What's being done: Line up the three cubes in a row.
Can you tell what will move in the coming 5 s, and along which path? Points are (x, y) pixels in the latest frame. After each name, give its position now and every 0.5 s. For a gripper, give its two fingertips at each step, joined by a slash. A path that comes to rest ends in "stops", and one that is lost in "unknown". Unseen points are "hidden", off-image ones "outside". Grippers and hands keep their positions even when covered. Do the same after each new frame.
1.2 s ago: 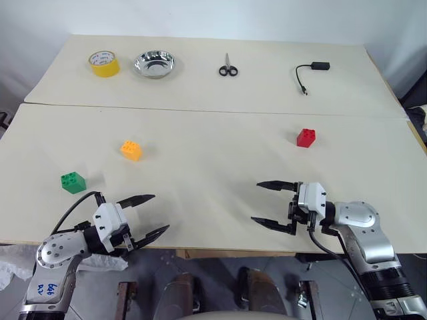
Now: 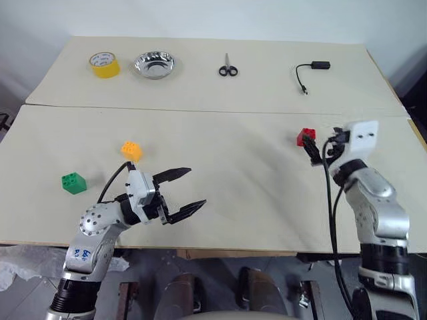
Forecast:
red toy brick: (306, 138) (288, 153) (265, 171) (248, 188) (244, 196) stops
green toy brick: (71, 185) (71, 185) (71, 185) (71, 185) (71, 185) (71, 185) (71, 185) (75, 183) (85, 177) (143, 178) (205, 194)
left gripper: (191, 169)/(206, 200) (188, 176)/(203, 206) (183, 182)/(196, 212) (177, 188)/(191, 217) (163, 186)/(180, 213) (102, 203)/(129, 215) (34, 227)/(70, 217) (44, 204)/(74, 194) (66, 184)/(90, 179) (135, 172)/(148, 181) (204, 184)/(207, 200)
right gripper: (334, 128)/(304, 135) (301, 141)/(284, 150) (268, 161)/(262, 175) (245, 178)/(246, 195) (243, 180)/(244, 203) (248, 171)/(248, 204) (250, 172)/(246, 208) (249, 175)/(247, 213) (254, 177)/(251, 215) (276, 179)/(270, 214) (292, 183)/(282, 216)

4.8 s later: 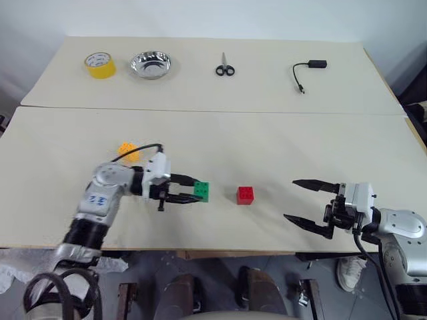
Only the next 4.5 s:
green toy brick: (201, 192) (211, 196) stops
orange toy brick: (130, 151) (130, 151) (130, 151) (130, 151) (130, 151) (146, 168) (162, 184) (169, 188) (169, 192) (169, 194)
left gripper: (200, 182)/(203, 198) (210, 186)/(212, 202) (169, 176)/(180, 189) (128, 165)/(149, 177) (105, 151)/(131, 161) (131, 163)/(149, 177) (157, 176)/(167, 193) (169, 180)/(174, 200) (173, 183)/(173, 208) (172, 183)/(169, 213)
right gripper: (292, 181)/(283, 215) (292, 185)/(281, 217) (280, 178)/(271, 212) (269, 172)/(260, 207) (259, 167)/(252, 203) (263, 170)/(255, 206) (267, 173)/(258, 209) (268, 176)/(260, 211) (269, 178)/(261, 213) (270, 180)/(263, 215)

